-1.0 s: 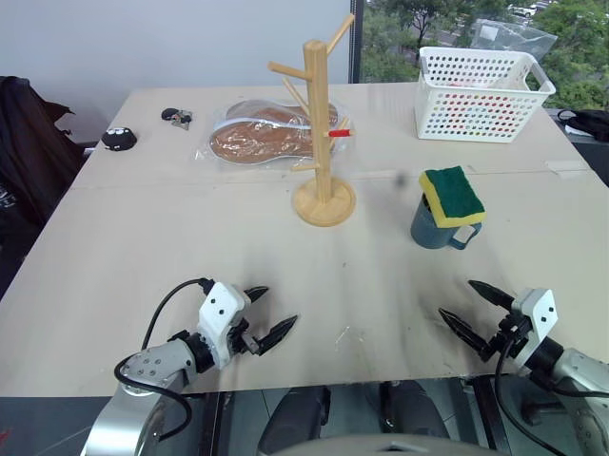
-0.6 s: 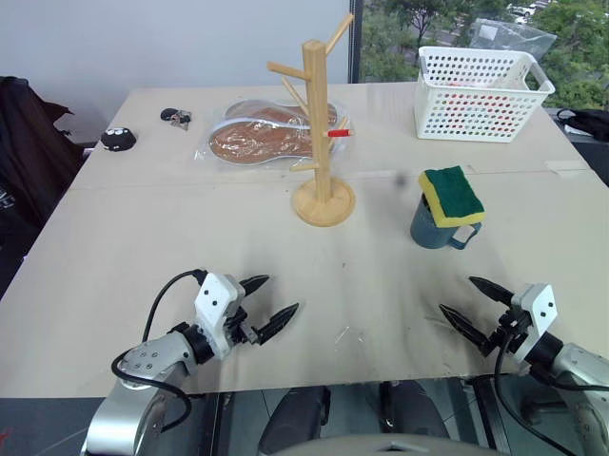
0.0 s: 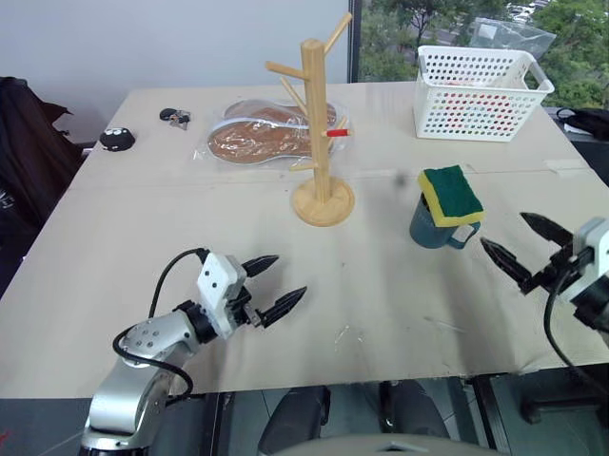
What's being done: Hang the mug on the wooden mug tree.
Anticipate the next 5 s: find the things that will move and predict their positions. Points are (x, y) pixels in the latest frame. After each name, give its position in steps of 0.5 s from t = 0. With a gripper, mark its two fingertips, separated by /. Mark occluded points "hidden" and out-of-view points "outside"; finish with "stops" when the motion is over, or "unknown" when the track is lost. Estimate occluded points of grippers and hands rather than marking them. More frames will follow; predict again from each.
green and yellow sponge: (452, 197) (452, 197) (456, 197) (476, 181) (534, 222) (539, 225) (511, 226) (510, 226) (513, 227) stops
blue mug with yellow interior: (442, 217) (442, 217) (442, 217) (442, 217) (442, 217) (442, 217) (441, 216) (434, 211) (426, 208) (424, 215) (418, 221)
left gripper: (280, 256)/(307, 286) (311, 210)/(337, 252) (320, 208)/(346, 253) (344, 193)/(369, 245) (378, 208)/(396, 264) (382, 221)/(395, 277) (377, 225)/(391, 278) (374, 222)/(388, 275) (374, 222)/(389, 274) (374, 222)/(389, 274) (363, 216)/(382, 264)
right gripper: (520, 213)/(480, 237) (483, 156)/(445, 172) (466, 182)/(460, 181) (485, 166)/(479, 163) (546, 213)/(539, 209) (569, 207)/(538, 214) (509, 228)/(466, 240) (501, 226)/(459, 237) (486, 228)/(443, 238) (465, 222)/(439, 227) (449, 211)/(441, 218)

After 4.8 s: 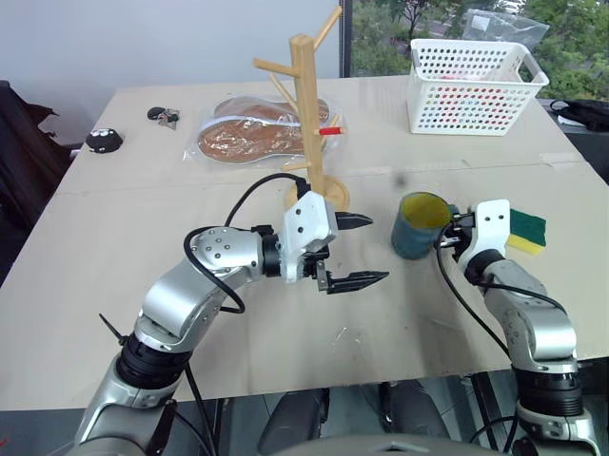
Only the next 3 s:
blue mug with yellow interior: (421, 225) (413, 215) (386, 189) (358, 164) (341, 157) (338, 164) (335, 171)
left gripper: (374, 221)/(389, 273) (347, 208)/(372, 250) (318, 197)/(351, 232) (289, 187)/(329, 213) (275, 191)/(317, 213) (270, 209)/(311, 228) (265, 227)/(304, 242)
right gripper: (451, 217)/(442, 223) (446, 203)/(440, 209) (413, 166)/(410, 172) (379, 128)/(380, 135) (371, 123)/(369, 133) (402, 150)/(389, 168) (433, 177)/(408, 204)

